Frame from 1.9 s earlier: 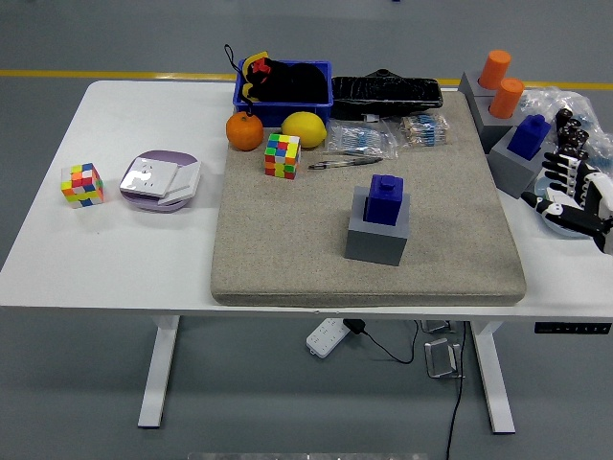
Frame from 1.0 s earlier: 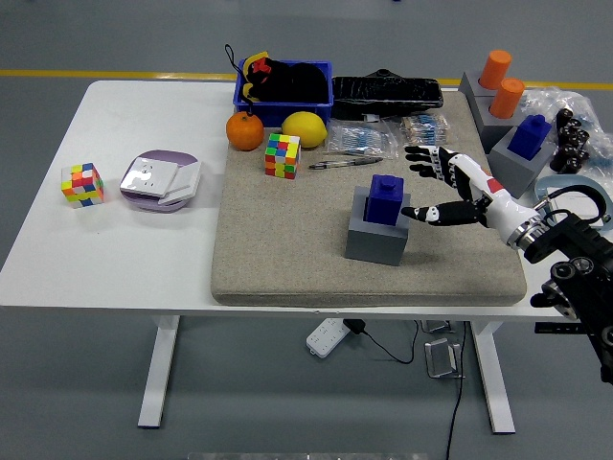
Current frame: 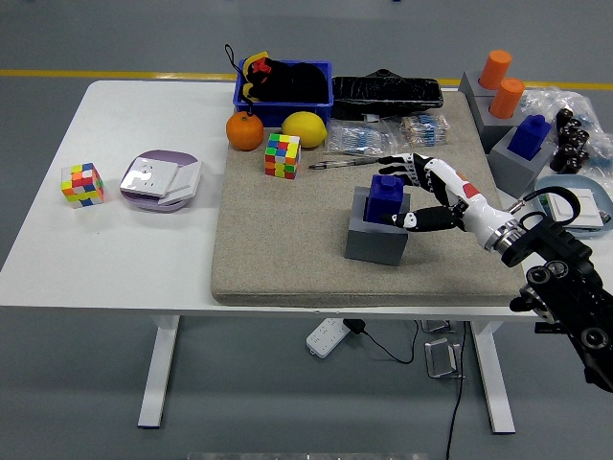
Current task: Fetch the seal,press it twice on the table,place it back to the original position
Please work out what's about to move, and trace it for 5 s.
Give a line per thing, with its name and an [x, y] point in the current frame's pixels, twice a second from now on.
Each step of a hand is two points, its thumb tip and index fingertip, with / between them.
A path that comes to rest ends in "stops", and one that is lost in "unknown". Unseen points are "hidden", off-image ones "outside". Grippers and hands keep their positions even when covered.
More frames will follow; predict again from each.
blue block seal: [384, 199] [385, 199] [387, 194] [420, 185] [448, 189] [452, 213] [446, 224] [450, 206] [425, 180] [401, 181] [389, 191]
black and white robot hand: [382, 218]/[379, 161] [385, 212]/[380, 167] [389, 203]/[384, 168] [424, 196]/[419, 158] [451, 201]/[446, 163] [455, 224]/[450, 188] [448, 233]/[444, 199] [453, 217]/[449, 181] [431, 193]/[426, 154] [405, 194]/[400, 155] [393, 202]/[387, 164]

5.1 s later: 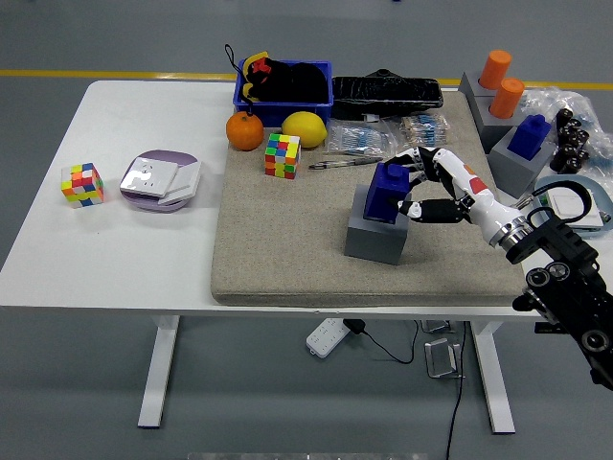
black and white robot hand: [391, 203]/[385, 166] [390, 206]/[384, 169] [388, 208]/[382, 171] [386, 210]/[380, 174] [385, 211]/[379, 174] [381, 218]/[379, 158] [394, 207]/[405, 144] [464, 186]/[486, 133] [536, 173]/[561, 129] [591, 169]/[604, 128] outside

